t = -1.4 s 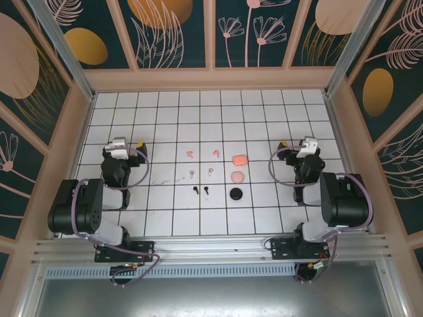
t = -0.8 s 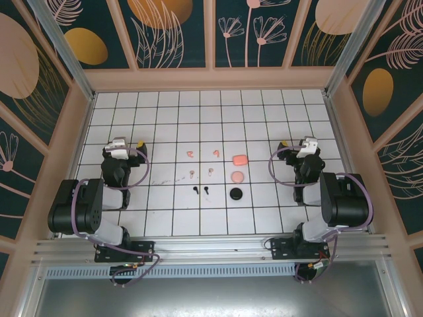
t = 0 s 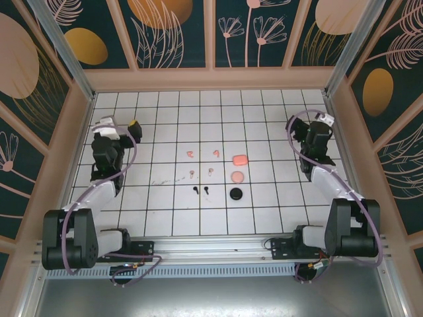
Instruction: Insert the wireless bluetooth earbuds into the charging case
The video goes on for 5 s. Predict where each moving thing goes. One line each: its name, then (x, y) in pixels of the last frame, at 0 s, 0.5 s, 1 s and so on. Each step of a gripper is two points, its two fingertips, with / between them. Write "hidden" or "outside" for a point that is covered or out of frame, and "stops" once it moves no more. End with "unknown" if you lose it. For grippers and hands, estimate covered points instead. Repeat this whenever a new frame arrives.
robot's left gripper: (110, 126)/(133, 121) (131, 129)/(149, 122) (145, 134)/(163, 128) (151, 141)/(168, 134) (153, 143)/(170, 135) (154, 142)/(171, 135) (156, 140)/(173, 133) (156, 139)/(173, 133) (156, 138)/(173, 132) (157, 139)/(172, 130) (162, 143)/(174, 136)
robot's right gripper: (296, 118)/(315, 130) (247, 159)/(267, 161) (233, 183)/(254, 181) (228, 194)/(247, 190) (224, 196)/(242, 192) (222, 198)/(241, 194) (220, 198)/(238, 191) (223, 197)/(238, 191) (224, 199)/(237, 194) (225, 198)/(235, 194) (216, 137)/(225, 141)

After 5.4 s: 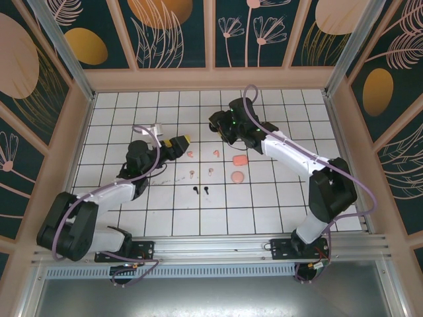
black round charging case: (215, 126) (212, 125) (210, 124) (208, 124) (208, 121) (215, 125) (221, 130) (222, 131) (222, 129) stops
robot's left gripper: (179, 139)/(188, 137) (200, 129)/(208, 129) (204, 129)/(209, 129) (205, 127)/(207, 127) (207, 125)/(209, 125) (215, 131)/(217, 132) (219, 134)/(220, 135) (219, 135)/(220, 136) (219, 132)/(220, 132) stops
robot's right gripper: (212, 121)/(217, 129) (205, 121)/(210, 130) (204, 121)/(208, 130) (204, 119)/(208, 128) (213, 106)/(222, 123) (238, 128)/(250, 134) (227, 136)/(236, 135) (225, 133)/(233, 133) (236, 133)/(244, 134) (225, 128)/(231, 128) (226, 126)/(233, 127)

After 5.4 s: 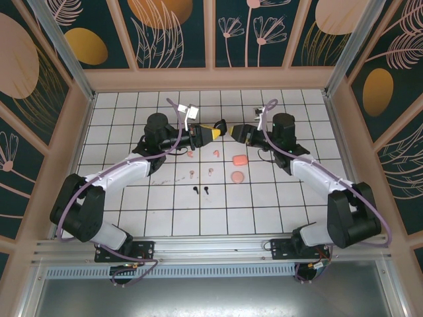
black round charging case: (221, 127) (221, 127) (221, 127) (221, 128) (221, 128) (221, 127) (222, 120) (230, 114) (231, 127) (227, 130) (224, 131)
robot's left gripper: (218, 131)/(219, 132) (219, 130)/(219, 131) (219, 131)/(219, 131) (219, 132)/(219, 133) (219, 132)/(219, 133) (219, 132)/(219, 133) (216, 130)/(220, 134) (214, 113)/(222, 124) (220, 124)/(224, 132) (221, 126)/(224, 133) (222, 127)/(223, 132)
robot's right gripper: (230, 129)/(236, 131) (233, 130)/(238, 131) (229, 130)/(233, 131) (228, 126)/(231, 127) (227, 128)/(228, 128) (226, 129)/(226, 129) (226, 121)/(226, 121) (237, 115)/(237, 115) (238, 126)/(238, 126) (233, 129)/(233, 129) (229, 130)/(230, 130)

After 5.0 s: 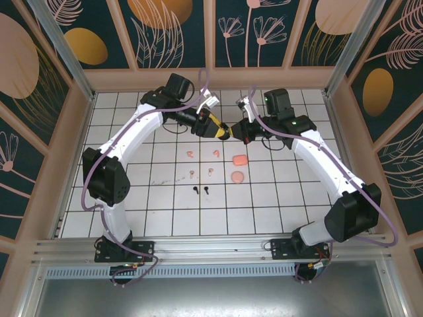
black round charging case: (224, 131) (223, 131) (223, 130) (208, 123) (190, 113) (168, 109) (147, 108) (146, 108) (145, 109) (147, 110) (161, 111)
robot's left gripper: (222, 127)/(223, 132) (221, 132)/(223, 137) (222, 132)/(223, 135) (221, 134)/(221, 136) (197, 117)/(199, 119) (167, 110)/(171, 111) (148, 109)/(152, 109) (147, 111)/(151, 110) (147, 111)/(151, 110) (148, 111)/(152, 111) (161, 113)/(165, 114)
robot's right gripper: (229, 130)/(230, 130) (229, 130)/(229, 130) (228, 129)/(228, 129) (225, 129)/(235, 124) (224, 164)/(236, 161) (195, 183)/(205, 180) (191, 187)/(199, 183) (190, 189)/(198, 186) (191, 189)/(197, 187) (193, 189)/(196, 188) (194, 173)/(197, 172)

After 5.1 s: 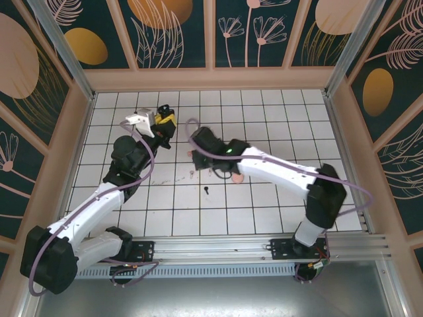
black round charging case: (165, 112) (186, 126) (198, 133) (200, 135) (200, 135) (200, 135) (200, 135) (198, 133) (196, 129) (194, 126) (186, 120)
robot's left gripper: (168, 114)/(172, 115) (188, 129)/(191, 132) (200, 136)/(202, 141) (205, 138)/(206, 143) (205, 137)/(206, 142) (205, 137)/(206, 142) (205, 137)/(206, 142) (205, 137)/(206, 142) (203, 135)/(205, 139) (199, 131)/(201, 136) (191, 121)/(194, 125)
robot's right gripper: (199, 157)/(202, 157) (219, 117)/(222, 117) (207, 119)/(209, 117) (204, 122)/(206, 121) (201, 128)/(202, 127) (199, 130)/(200, 128) (202, 130)/(203, 129) (199, 133)/(200, 133) (190, 138)/(201, 130) (215, 127)/(231, 121) (221, 170)/(235, 170)

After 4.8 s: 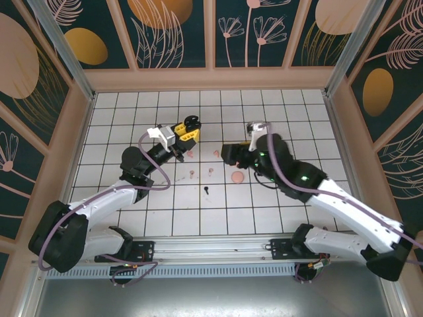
black round charging case: (192, 124) (179, 117) (168, 112) (166, 112) (165, 113) (168, 115) (179, 122) (191, 129) (196, 130) stops
black earbud: (190, 124) (177, 117) (166, 112) (164, 113) (163, 114) (166, 116) (178, 122) (189, 129) hidden hidden hidden
robot's left gripper: (195, 126)/(198, 130) (184, 119)/(188, 123) (170, 114)/(174, 117) (169, 114)/(173, 117) (169, 115)/(173, 118) (169, 116)/(173, 118) (178, 123)/(181, 126) (191, 134)/(193, 138) (200, 133)/(202, 137) stops
robot's right gripper: (224, 146)/(240, 145) (215, 183)/(228, 182) (201, 185)/(210, 184) (202, 187)/(210, 185) (203, 188)/(209, 186) (205, 186)/(208, 186) (207, 151)/(210, 151) (213, 113)/(216, 113) (204, 116)/(208, 115) (202, 120)/(205, 120) (201, 121)/(204, 121)

